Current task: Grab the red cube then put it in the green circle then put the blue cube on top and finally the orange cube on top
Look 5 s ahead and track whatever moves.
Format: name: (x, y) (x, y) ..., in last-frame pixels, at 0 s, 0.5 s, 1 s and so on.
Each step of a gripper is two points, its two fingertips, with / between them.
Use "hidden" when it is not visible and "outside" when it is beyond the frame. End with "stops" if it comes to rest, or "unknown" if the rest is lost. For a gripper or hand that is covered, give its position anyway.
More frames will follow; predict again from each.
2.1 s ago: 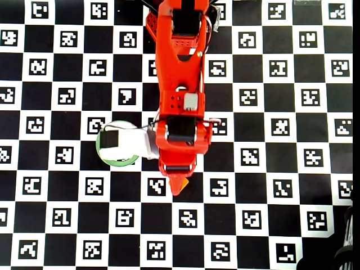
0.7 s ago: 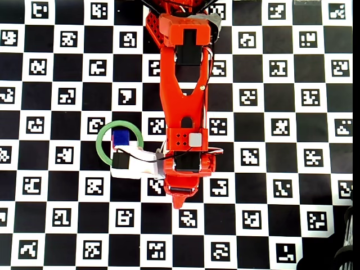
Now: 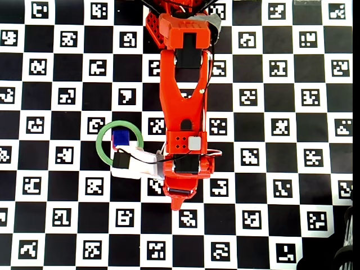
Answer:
red robot gripper: (175, 210)/(181, 172) (170, 209)/(181, 172) (166, 210)/(181, 172) (163, 210)/(182, 173) (164, 209)/(186, 173) (159, 207)/(184, 173) (165, 200)/(184, 174) (170, 194)/(184, 174) (175, 188)/(183, 174) (176, 184)/(184, 169) (172, 172)/(177, 156)

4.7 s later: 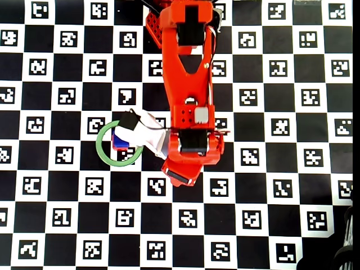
red robot gripper: (177, 181)/(184, 165) (168, 167)/(172, 150) (143, 159)/(145, 141) (129, 151)/(130, 133) (120, 146)/(121, 128) (119, 145)/(120, 128) (118, 145)/(120, 128) (118, 145)/(120, 127) (116, 159)/(120, 127) (118, 162)/(120, 126) (117, 159)/(120, 125)

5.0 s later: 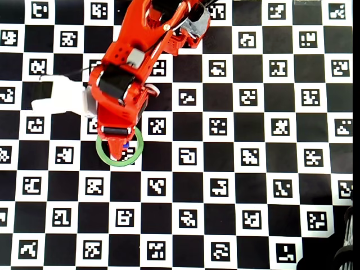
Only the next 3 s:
red robot gripper: (117, 159)/(120, 125) (143, 133)/(145, 118) (170, 119)/(167, 116) (177, 119)/(174, 117) (179, 112)/(175, 111) (177, 104)/(173, 104) (176, 101)/(172, 101)

